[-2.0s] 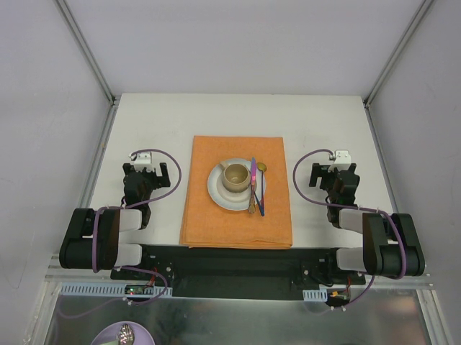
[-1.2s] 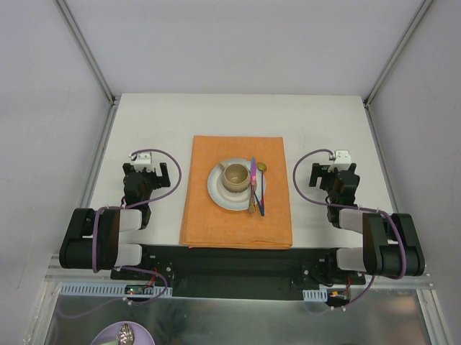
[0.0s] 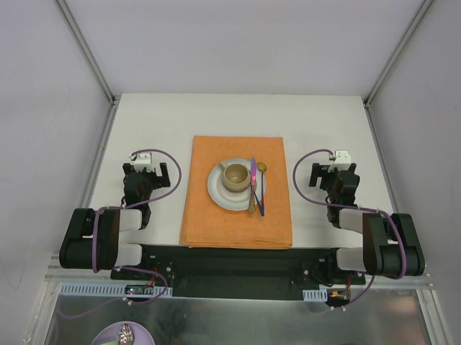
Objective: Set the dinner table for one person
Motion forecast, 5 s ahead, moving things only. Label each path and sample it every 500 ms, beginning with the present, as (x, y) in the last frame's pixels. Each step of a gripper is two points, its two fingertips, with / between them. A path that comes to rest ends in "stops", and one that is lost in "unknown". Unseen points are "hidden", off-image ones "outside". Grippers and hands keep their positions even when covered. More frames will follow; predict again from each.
robot's left gripper: (142, 168)/(166, 168) (142, 168)/(166, 168) (128, 168)/(153, 162) (139, 163)/(164, 157) (177, 162)/(197, 159) (182, 165)/(200, 160) (184, 166)/(201, 163) (178, 174)/(196, 169) (175, 178)/(194, 172) stops
robot's right gripper: (313, 170)/(336, 170) (313, 170)/(336, 170) (317, 160)/(341, 161) (314, 154)/(339, 158) (295, 165)/(320, 166) (293, 169)/(318, 170) (289, 172)/(314, 174) (256, 162)/(280, 157) (240, 175)/(263, 167) (243, 177)/(253, 173) (247, 177)/(247, 177)

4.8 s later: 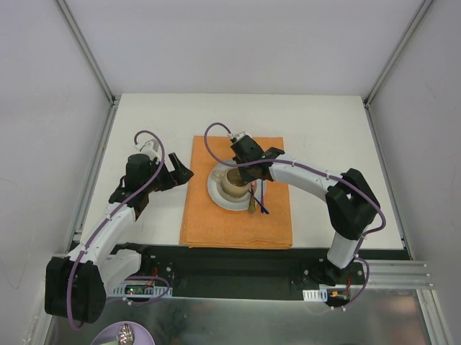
tan ceramic mug: (233, 182) (233, 181) (235, 169) (274, 157) (308, 154) (333, 159) (348, 164) (351, 167) stops
robot's right gripper: (247, 177)/(247, 177) (246, 177)/(247, 177) (248, 163)/(249, 162) (286, 150)/(287, 150) (324, 153)/(324, 153) (349, 165)/(350, 166) (368, 170)/(368, 170) (366, 174)/(367, 174) (365, 176)/(366, 176) (364, 173)/(368, 175) (364, 170)/(370, 173)

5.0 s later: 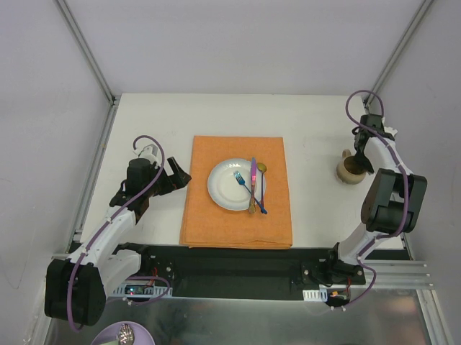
robot's right gripper: (364, 169)/(371, 173) (355, 145)/(368, 151) (292, 154)/(308, 155) (254, 179)/(275, 174) (245, 190)/(265, 184) (248, 193)/(267, 187) (254, 192)/(265, 189) stops

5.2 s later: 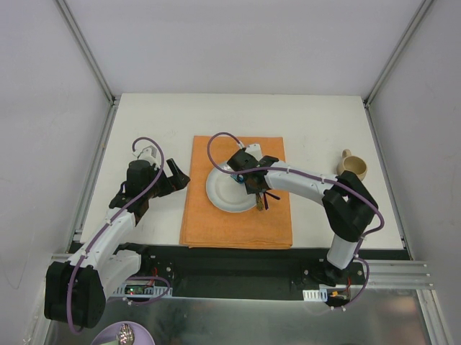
iridescent pink-gold knife: (256, 183) (257, 183) (258, 184) (259, 183) (261, 181) (277, 178) (304, 175) (319, 176) (321, 181) (319, 186) (318, 187)
robot's right gripper: (256, 189)/(264, 186) (256, 190)/(267, 187) (258, 190)/(267, 187) (261, 189)/(263, 188) (263, 189)/(264, 189) (268, 183)/(270, 183) (299, 180)/(300, 180) (318, 179)/(320, 179) (318, 192)/(320, 192) (312, 189)/(326, 190) (279, 183)/(293, 182)

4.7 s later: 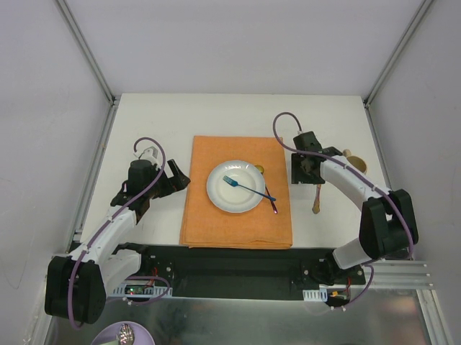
blue fork: (248, 188) (246, 188) (244, 188) (243, 188) (243, 187) (240, 181) (236, 176) (236, 173) (239, 175) (249, 170) (251, 168)
white plate: (236, 186) (234, 186) (232, 186) (232, 186) (231, 186) (226, 186) (220, 186) (219, 186) (221, 185) (230, 181) (231, 181)
robot's right gripper: (298, 183)/(313, 183) (266, 188)/(279, 187) (263, 187)/(276, 185) (260, 183)/(274, 181) (254, 189)/(267, 185) (251, 190)/(262, 186) (246, 182)/(248, 182) (242, 179)/(244, 179) (244, 180)/(246, 180) (253, 176)/(255, 176) (253, 174)/(256, 174)

